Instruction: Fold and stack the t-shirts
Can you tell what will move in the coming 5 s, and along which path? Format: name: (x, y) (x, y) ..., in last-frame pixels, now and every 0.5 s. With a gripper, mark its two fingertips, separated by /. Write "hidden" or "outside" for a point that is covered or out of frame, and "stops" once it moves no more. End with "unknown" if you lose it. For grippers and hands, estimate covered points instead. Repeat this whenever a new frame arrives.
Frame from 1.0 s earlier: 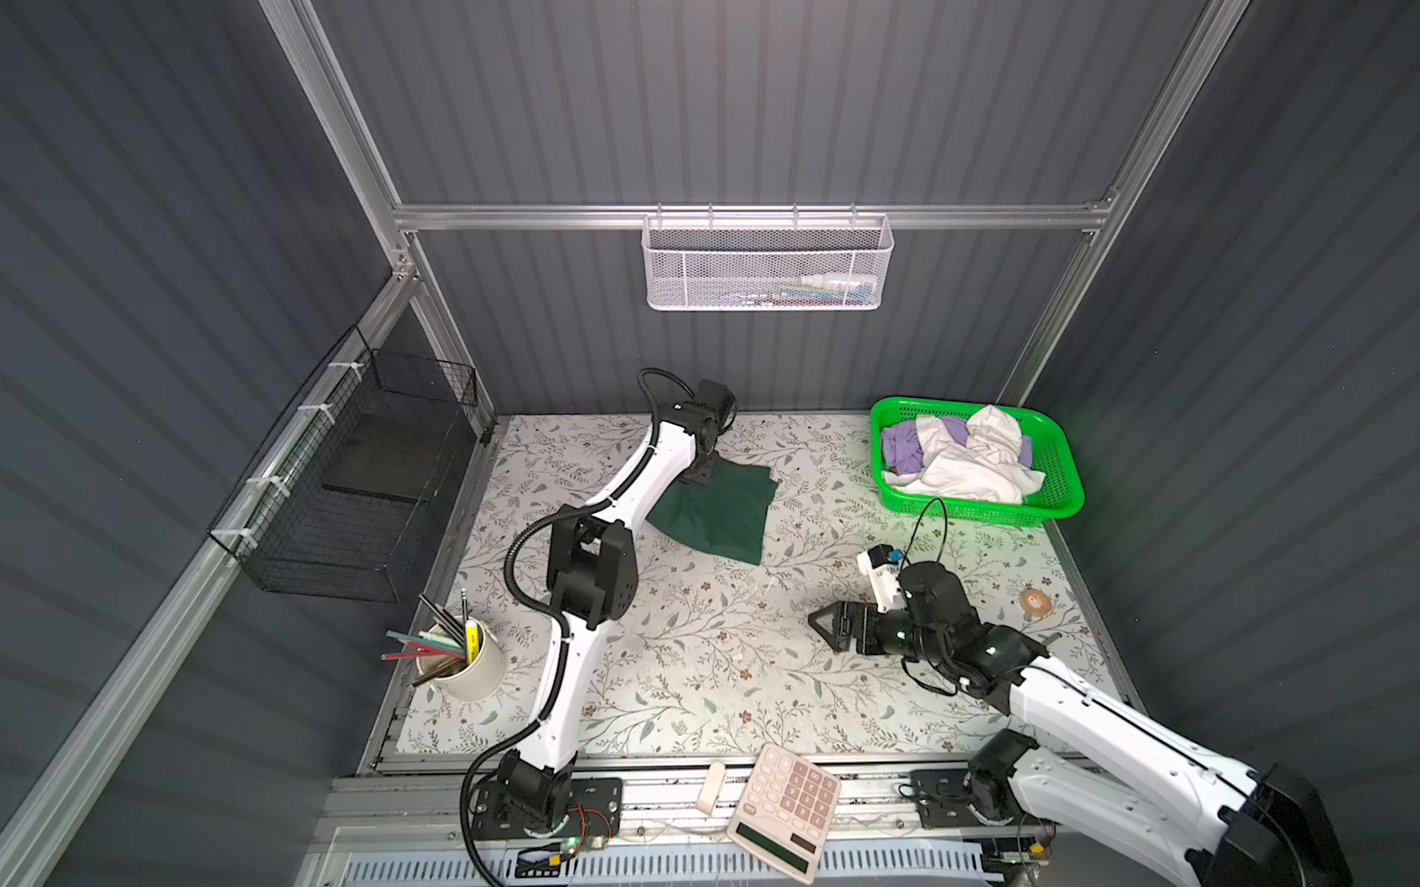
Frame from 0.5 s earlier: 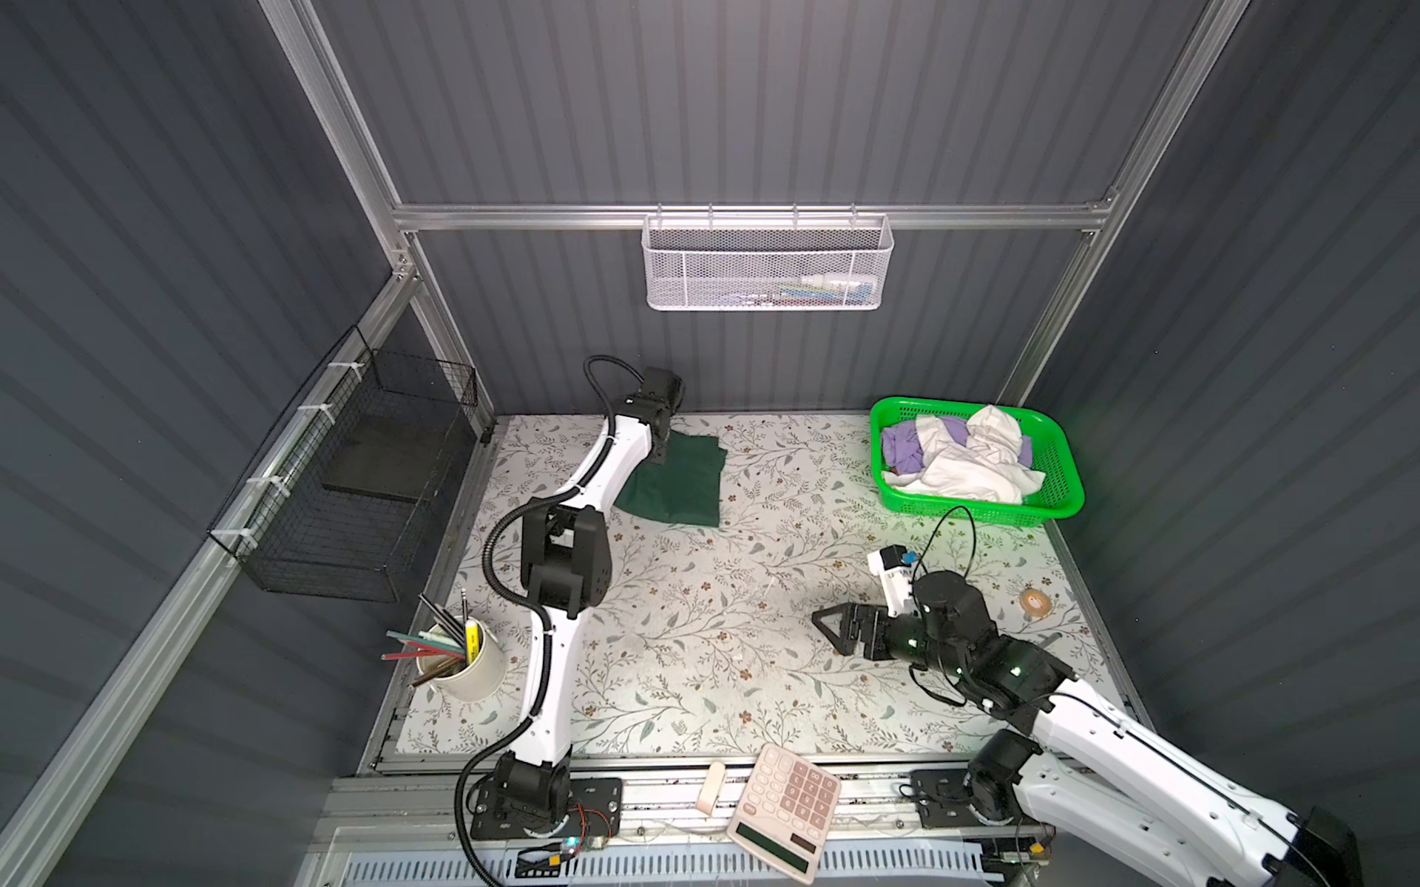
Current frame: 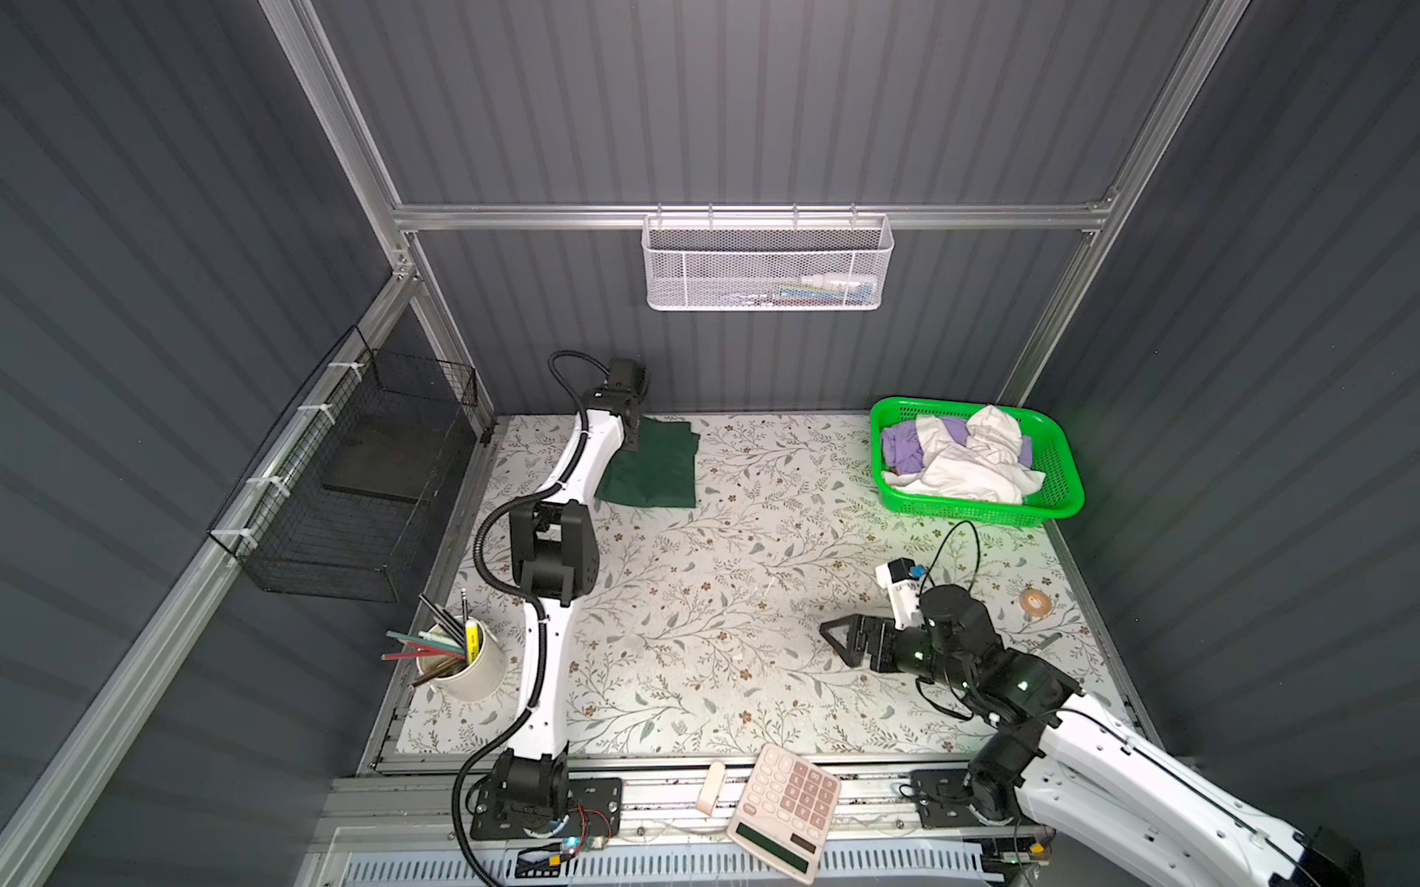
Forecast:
dark green folded t-shirt: (648, 463) (617, 464) (609, 468) stops
robot's left gripper: (600, 438)/(602, 438) (565, 461)/(567, 461) (559, 464)/(561, 464) (551, 454)/(566, 453) (563, 480)/(577, 479) (567, 476)/(582, 473) (548, 468)/(563, 464) (563, 464)/(581, 457) (583, 502)/(625, 491) (521, 604)/(574, 587) (555, 549)/(606, 546)
robot's right gripper: (822, 628)/(860, 631) (819, 628)/(859, 631) (817, 627)/(857, 628) (816, 619)/(855, 621) (805, 611)/(845, 614) (813, 614)/(855, 616) (802, 605)/(845, 607) (814, 591)/(857, 594) (926, 544)/(981, 562) (938, 564)/(997, 578) (925, 533)/(979, 539)

